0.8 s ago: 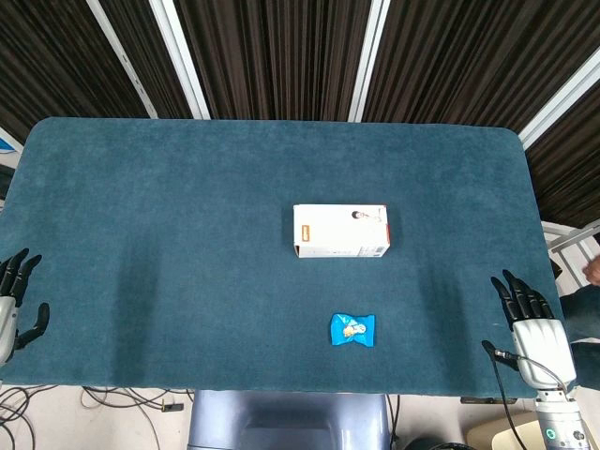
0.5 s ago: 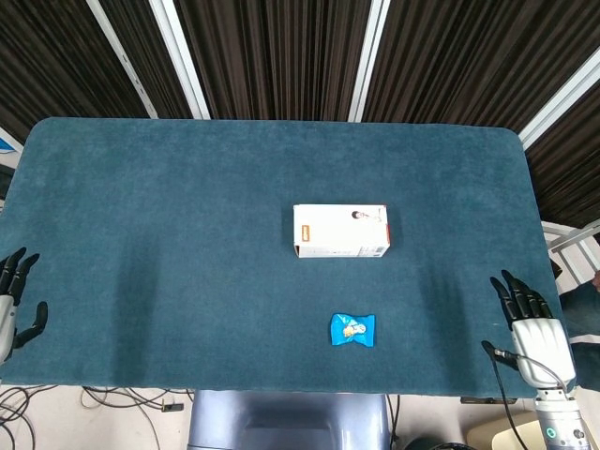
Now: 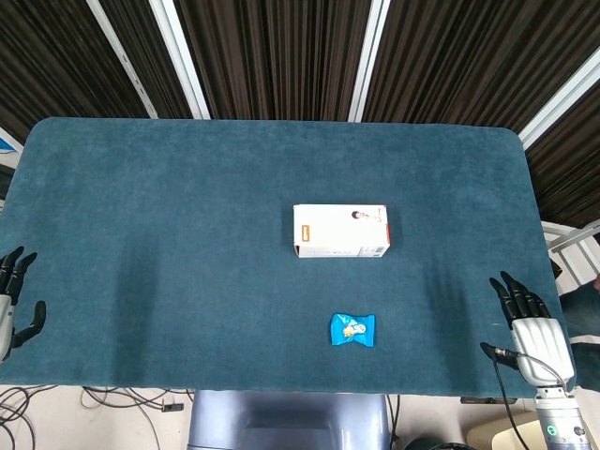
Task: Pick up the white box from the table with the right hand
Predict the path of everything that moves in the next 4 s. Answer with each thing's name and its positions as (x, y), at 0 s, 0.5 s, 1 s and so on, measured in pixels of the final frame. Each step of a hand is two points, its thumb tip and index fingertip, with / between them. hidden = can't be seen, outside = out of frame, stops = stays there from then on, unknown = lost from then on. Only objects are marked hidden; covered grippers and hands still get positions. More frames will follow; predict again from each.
white box: (341, 231) (341, 231) (341, 231) (341, 231) (341, 231) (341, 231) (341, 231) (333, 228) (324, 216)
right robot hand: (482, 344)/(490, 279) (463, 311)/(464, 244) (426, 281)/(418, 215) (371, 264)/(354, 201) (349, 258)/(331, 198) (342, 255)/(323, 198) (337, 253)/(321, 198) (330, 251)/(315, 198) (319, 242)/(310, 182)

